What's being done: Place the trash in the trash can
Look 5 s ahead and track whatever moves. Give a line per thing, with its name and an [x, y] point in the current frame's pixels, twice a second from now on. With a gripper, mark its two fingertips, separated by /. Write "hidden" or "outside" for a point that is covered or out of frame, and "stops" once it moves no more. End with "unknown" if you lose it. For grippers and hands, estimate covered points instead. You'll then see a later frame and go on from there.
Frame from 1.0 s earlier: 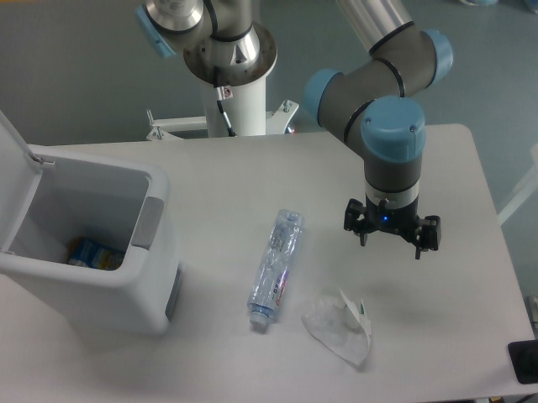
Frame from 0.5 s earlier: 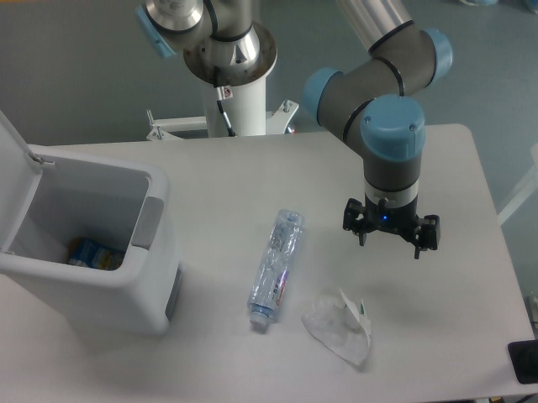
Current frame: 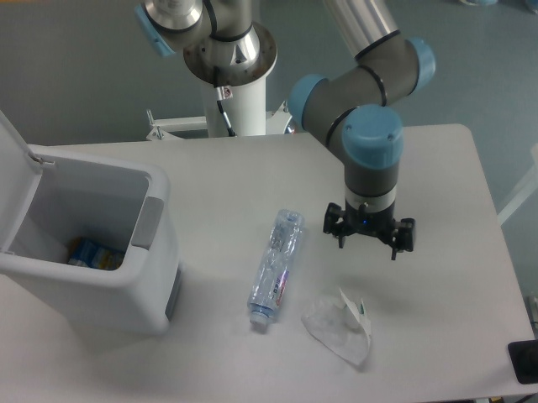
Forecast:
crumpled white plastic wrapper: [340, 327] [340, 327] [340, 327] [339, 335] [332, 345] [287, 344] [186, 296] [108, 237] [93, 234] [119, 251] [119, 251]
gripper: [392, 253]/[344, 241] [386, 278]/[337, 274] [377, 301]/[329, 297] [349, 303]/[349, 303] [353, 318]/[353, 318] [317, 313]/[317, 313] [208, 264]/[208, 264] [146, 199]/[146, 199] [145, 200]/[82, 171] [170, 220]/[106, 194] [309, 315]/[250, 302]

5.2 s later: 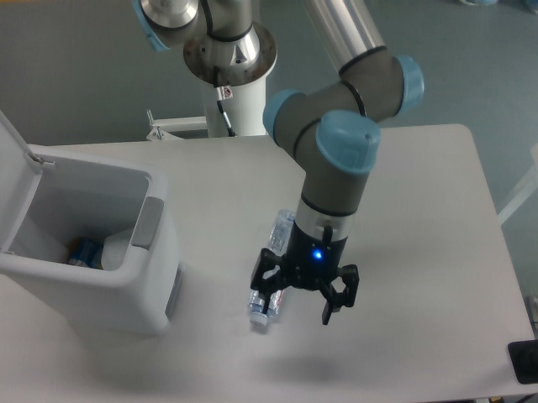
clear plastic water bottle: [276, 268] [276, 268] [276, 268] [277, 269] [280, 269] [291, 287] [262, 258] [212, 215] [141, 220] [77, 239] [99, 236]
gripper: [325, 322]/[270, 313] [315, 319]/[266, 308] [292, 323]/[247, 309] [275, 325]/[246, 315] [262, 320]/[261, 320] [298, 352]/[296, 352] [303, 319]/[301, 318] [234, 245]/[231, 243] [143, 260]/[140, 259] [63, 270]/[56, 266] [103, 274]/[31, 229]

